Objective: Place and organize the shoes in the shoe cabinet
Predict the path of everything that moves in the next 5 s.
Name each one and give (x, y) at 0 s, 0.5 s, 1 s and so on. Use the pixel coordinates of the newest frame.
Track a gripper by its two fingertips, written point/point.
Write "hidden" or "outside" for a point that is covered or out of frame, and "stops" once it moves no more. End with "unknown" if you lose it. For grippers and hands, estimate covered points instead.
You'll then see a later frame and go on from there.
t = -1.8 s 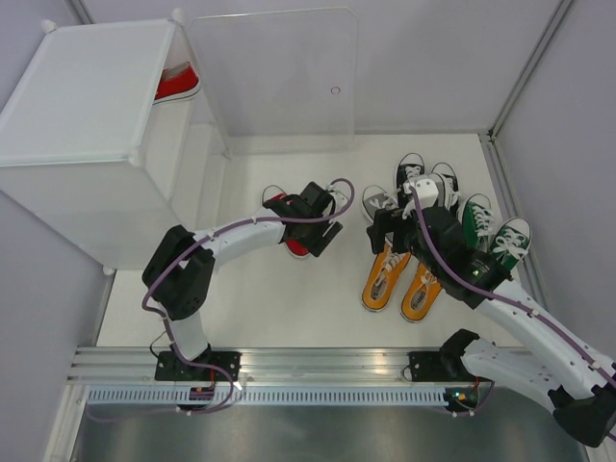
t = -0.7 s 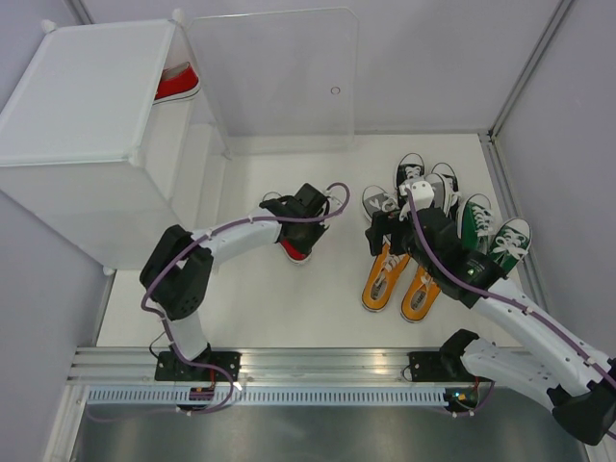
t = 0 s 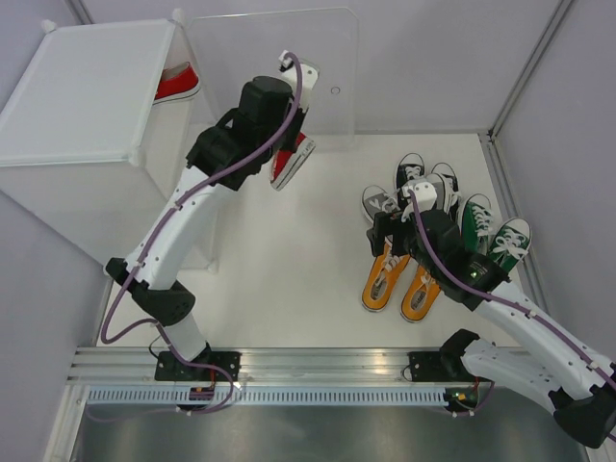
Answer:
red sneaker: (279, 152) (263, 176) (283, 233) (283, 251) (281, 251) (279, 250) (278, 250) (277, 251) (277, 253) (279, 252) (289, 232)
robot's left gripper: (291, 125)/(293, 125) (291, 154)/(292, 154) (312, 234)/(313, 234) (305, 249)/(324, 257) (293, 259)/(311, 270) (289, 265)/(304, 282) (294, 263)/(307, 281) (288, 276)/(296, 285) (287, 278)/(294, 285) (294, 281)/(294, 281) (307, 220)/(307, 220)
robot's right gripper: (369, 231)/(402, 223) (367, 233)/(399, 225) (366, 233)/(398, 225) (365, 234)/(397, 226) (364, 236)/(396, 227) stops

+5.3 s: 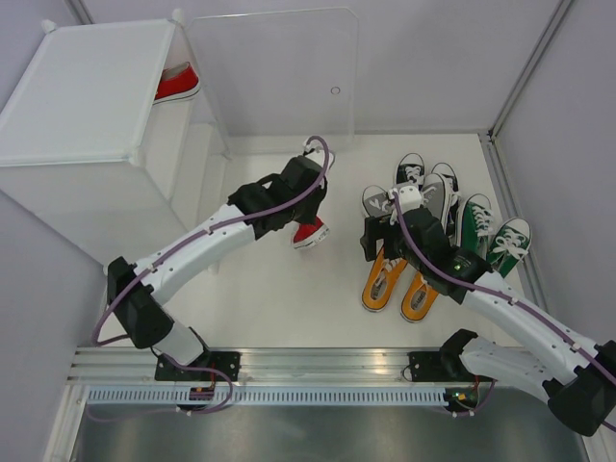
red sneaker: (295, 213) (312, 248) (325, 269) (325, 269) (325, 269) (325, 271) (325, 273) (324, 275) (322, 279) (319, 276) (314, 265)
robot's left gripper: (312, 210)/(312, 210) (359, 256)/(359, 256) (345, 249)/(360, 267) (341, 265)/(347, 289) (345, 279)/(350, 298) (345, 292)/(346, 295) (341, 295)/(344, 302) (340, 296)/(343, 302) (336, 301)/(339, 308) (343, 307)/(347, 317) (343, 306)/(343, 306)
robot's right gripper: (362, 239)/(394, 230) (373, 238)/(405, 233) (378, 246)/(410, 242) (375, 255)/(406, 248) (381, 265)/(412, 257) (381, 266)/(412, 258) (380, 267)/(411, 258) (380, 264)/(411, 256) (379, 266)/(410, 257) (385, 275)/(416, 266) (388, 271)/(419, 262)

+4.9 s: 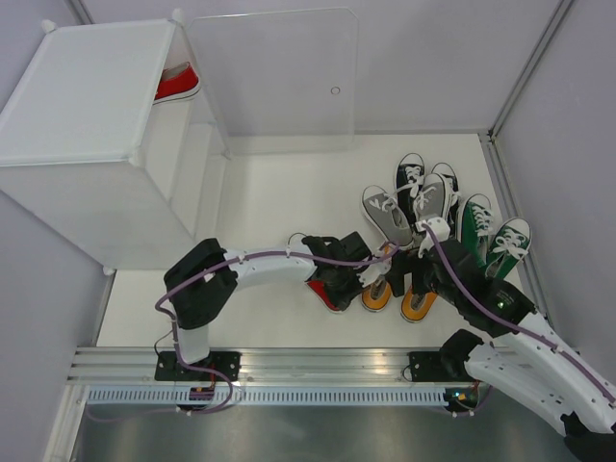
red sneaker: (318, 274) (287, 192) (237, 122) (198, 109) (178, 107) (173, 106) (174, 112) (169, 111) (160, 110) (155, 112) (149, 113)
robot's left gripper: (345, 309)/(345, 309) (335, 247)/(335, 247) (297, 138)/(297, 138) (248, 125)/(248, 125) (221, 107)/(227, 110) (192, 79)/(228, 92) (242, 96)/(277, 104) (241, 110)/(271, 115) (225, 101)/(256, 106) (216, 112)/(246, 115) (206, 116)/(237, 115)
robot's right gripper: (387, 274)/(418, 265) (397, 247)/(430, 239) (392, 244)/(425, 235) (371, 254)/(401, 243) (357, 260)/(384, 248) stops

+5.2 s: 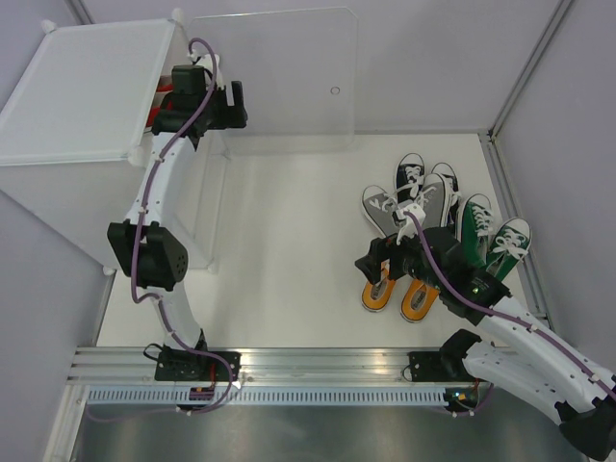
robot's left gripper: (216, 116)/(246, 116) (236, 107)/(267, 110) (206, 107)/(240, 109) (192, 105)/(226, 107) (190, 102)/(224, 104) (194, 101)/(229, 104) (256, 129)/(291, 141) (269, 235)/(298, 250) (257, 244)/(286, 257) (243, 249)/(273, 262) (242, 248)/(272, 261)
robot's right gripper: (357, 261)/(383, 249) (357, 261)/(383, 248) (358, 261)/(384, 248) (358, 261)/(384, 249) (358, 261)/(384, 249) (358, 261)/(384, 249) (373, 246)/(403, 238) (401, 249)/(432, 251) (428, 226)/(453, 235) (429, 219)/(451, 227) (422, 218)/(448, 226)

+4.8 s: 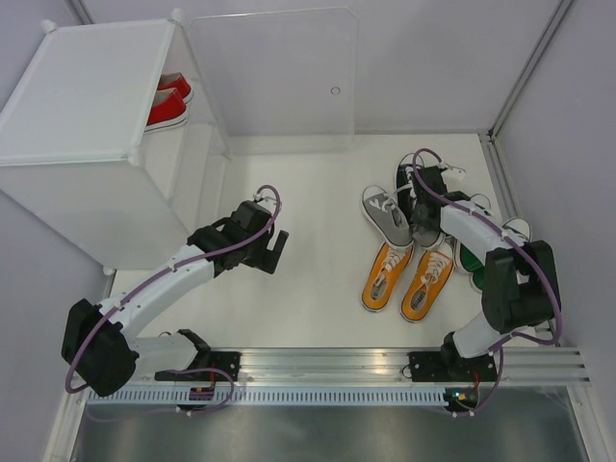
gray sneaker: (431, 211) (430, 211) (428, 210) (394, 182) (349, 203) (303, 225) (300, 226) (299, 226) (298, 226) (292, 211) (272, 178)
robot's left gripper: (242, 248)/(272, 261) (242, 248)/(272, 261) (242, 249)/(272, 261) (242, 249)/(272, 261) (240, 246)/(271, 259) (242, 247)/(272, 260) (294, 235)/(321, 250) (318, 236)/(338, 248) (321, 243)/(333, 249) (328, 245)/(328, 245) (303, 174)/(303, 174)
robot's right gripper: (427, 220)/(449, 227) (421, 218)/(448, 225) (444, 227)/(444, 227) (412, 196)/(412, 196) (328, 213)/(328, 213) (305, 225)/(326, 212) (373, 194)/(410, 193) (395, 220)/(432, 222) (394, 224)/(431, 226) stops

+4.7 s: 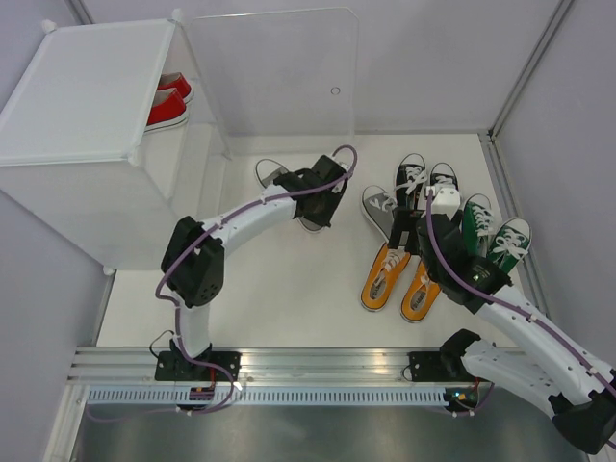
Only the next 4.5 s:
gray sneaker: (290, 195) (256, 161) (223, 127) hidden hidden hidden hidden (183, 125) stops
robot's left gripper: (324, 222)/(324, 222) (273, 148)/(273, 148) (251, 143)/(251, 143) (237, 132)/(238, 133) (225, 120)/(228, 121) (204, 114)/(225, 121) (204, 106)/(235, 112) (206, 126)/(235, 122) (201, 138)/(228, 130) (202, 134)/(220, 129)
robot's right gripper: (394, 226)/(430, 227) (392, 228)/(428, 229) (383, 234)/(418, 233) (378, 237)/(412, 236) (375, 239)/(408, 237) (371, 242)/(403, 239) (368, 243)/(400, 239) stops

